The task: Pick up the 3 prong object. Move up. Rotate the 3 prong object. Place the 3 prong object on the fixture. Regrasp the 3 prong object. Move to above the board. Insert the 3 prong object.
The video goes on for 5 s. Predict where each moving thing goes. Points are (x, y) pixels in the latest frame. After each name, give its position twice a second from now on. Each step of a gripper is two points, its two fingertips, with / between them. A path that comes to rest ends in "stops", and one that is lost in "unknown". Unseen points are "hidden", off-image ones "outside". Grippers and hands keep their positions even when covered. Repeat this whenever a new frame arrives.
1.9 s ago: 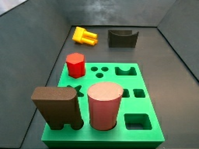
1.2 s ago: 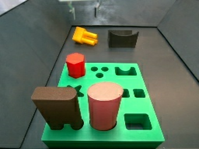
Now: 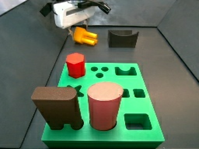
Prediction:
orange three-prong object: (85, 36) (85, 36) (85, 36) (85, 35) (85, 32) (85, 29) (88, 21) (91, 13) (89, 14) (88, 15) (87, 15)
gripper: (85, 34)/(74, 40) (87, 35)/(77, 42) (87, 39)/(77, 46) (84, 41)/(80, 44) (85, 41)/(80, 44) (85, 38)/(81, 41) (86, 28)/(81, 31) (91, 19)/(86, 21) (91, 20)/(84, 22) stops

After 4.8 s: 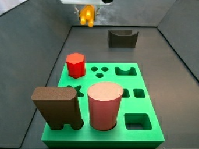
orange three-prong object: (87, 15) (86, 15) (85, 15) (84, 15) (83, 15) (83, 14) (84, 14) (86, 14) (86, 14) (87, 17) (86, 21)
gripper: (92, 21)/(84, 21) (92, 21)/(84, 20) (91, 22)/(85, 20) (90, 22)/(86, 20) (89, 22)/(87, 19) (87, 23)/(89, 19) (86, 22)/(90, 20) (85, 22)/(91, 20) (84, 22)/(92, 20) (84, 21)/(92, 21) (84, 24)/(92, 24)

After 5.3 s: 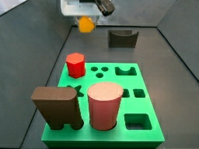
orange three-prong object: (86, 24) (86, 27) (87, 31) (87, 33) stops
gripper: (84, 30)/(92, 30) (81, 38)/(95, 38) (80, 32)/(97, 31) (79, 20)/(97, 20) (79, 20)/(96, 17) (80, 21)/(95, 17) (82, 22)/(92, 16) (85, 22)/(90, 16) (88, 23)/(87, 16) (91, 22)/(84, 16) (94, 21)/(81, 17)

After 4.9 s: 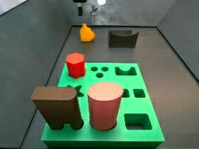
orange three-prong object: (87, 33) (87, 33) (87, 33) (87, 33) (87, 33) (87, 34) (86, 28) (86, 20) (85, 11) (84, 2) (92, 1)
gripper: (94, 21)/(82, 17) (95, 21)/(80, 18) (96, 19)/(79, 19) (96, 22)/(78, 22) (96, 32)/(79, 32) (96, 39)/(80, 39) (92, 36)/(85, 36) (92, 25)/(84, 26) (92, 14)/(84, 14) (91, 1)/(82, 1) (100, 6)/(90, 6)

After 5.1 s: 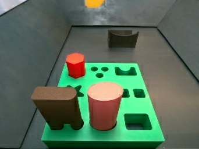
orange three-prong object: (94, 1) (106, 3) (117, 2) (122, 1) (124, 3) (124, 8) (124, 22) (124, 28) stops
gripper: (102, 6)/(92, 7) (113, 9)/(103, 10) (122, 8)/(113, 9) (130, 4)/(120, 5) (132, 4)/(122, 5) (130, 13)/(121, 13) (129, 30)/(120, 30) (128, 36)/(120, 36) (134, 35)/(116, 34) (138, 21)/(118, 21) (142, 8)/(120, 6)

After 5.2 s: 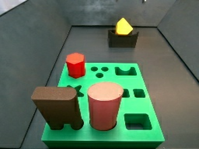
gripper: (143, 2)/(120, 0) (143, 1)/outside (142, 1)/outside outside outside outside (135, 6)/(114, 4) (132, 21)/(113, 20) (131, 32)/(113, 32) (131, 33)/(114, 33) (128, 29)/(120, 30)

